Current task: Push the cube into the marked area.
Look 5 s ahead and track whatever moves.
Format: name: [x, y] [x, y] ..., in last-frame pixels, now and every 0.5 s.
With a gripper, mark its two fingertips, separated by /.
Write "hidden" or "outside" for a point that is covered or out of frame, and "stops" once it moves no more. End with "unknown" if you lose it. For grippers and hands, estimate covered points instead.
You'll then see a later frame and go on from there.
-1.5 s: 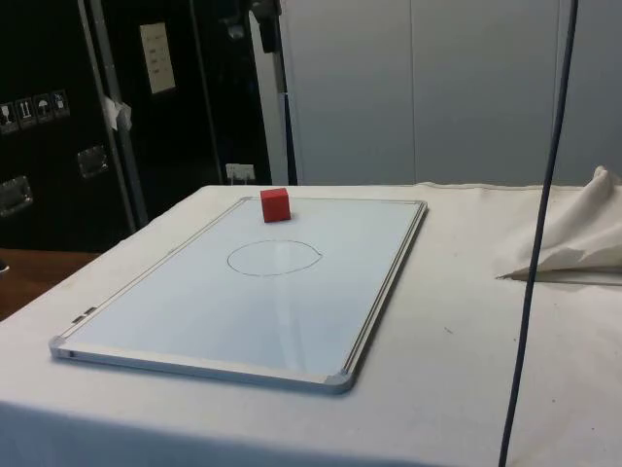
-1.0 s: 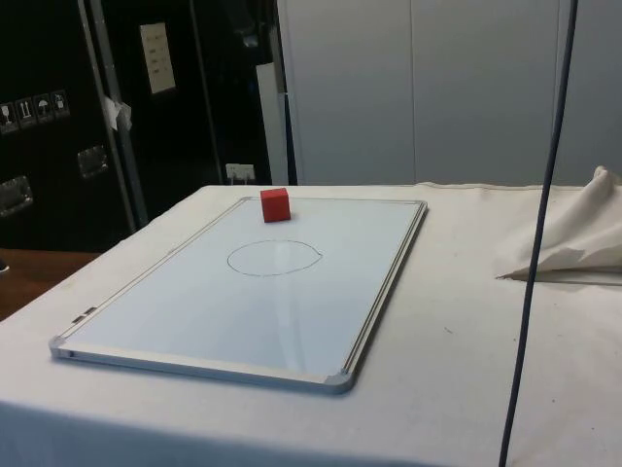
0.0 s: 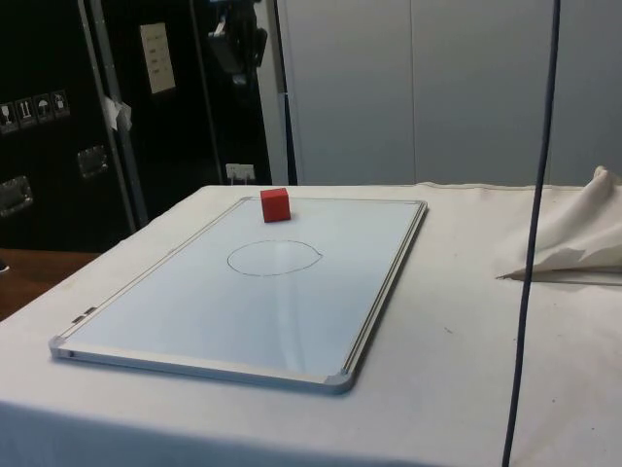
black robot gripper: [242, 103]/[246, 100] [241, 124]/[244, 121] [239, 145]/[243, 142] [238, 148]/[242, 145] [245, 150]/[248, 147] [253, 155]/[256, 152] [258, 168]/[260, 165] [263, 180]/[265, 178] [267, 186]/[269, 184] [272, 188]/[274, 186] [276, 193]/[278, 191]

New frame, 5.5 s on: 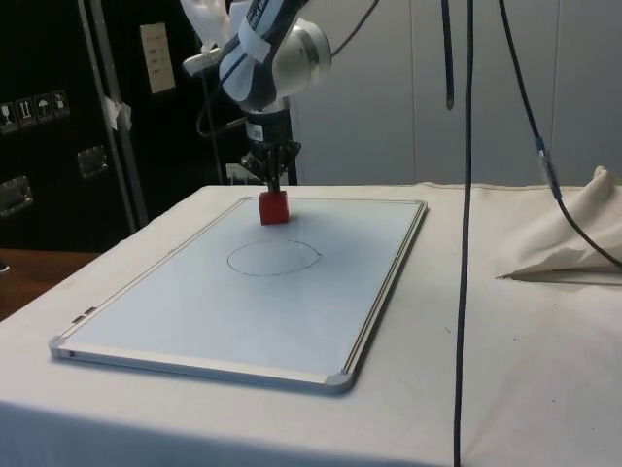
red cube: [274, 207] [274, 210] [267, 213] [262, 218] [258, 224] [254, 229] [261, 232] [265, 233] [272, 236] [277, 241] [271, 245]
black robot gripper: [273, 194]/[275, 192] [280, 196]/[282, 194] [271, 199]/[273, 197] [261, 204]/[263, 202] [252, 211]/[254, 209] [243, 217]/[246, 215] [249, 219]/[252, 218] [257, 218]/[259, 216] [271, 218]/[273, 216] [286, 222]/[287, 219] [284, 224]/[286, 221]

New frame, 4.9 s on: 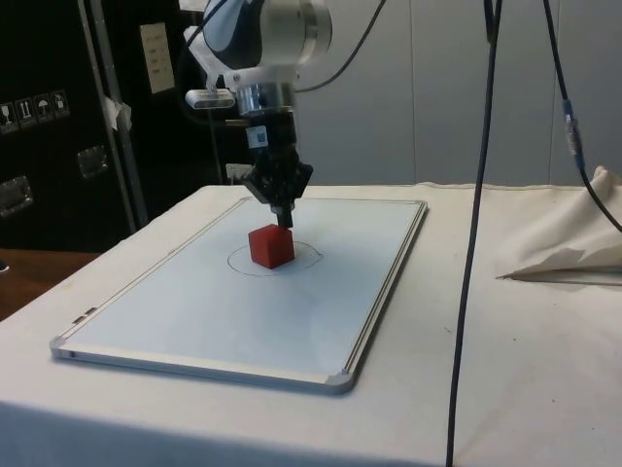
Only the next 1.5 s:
black robot gripper: [285, 229]/[287, 226] [281, 206]/[283, 204] [278, 190]/[280, 188] [276, 185]/[278, 183]

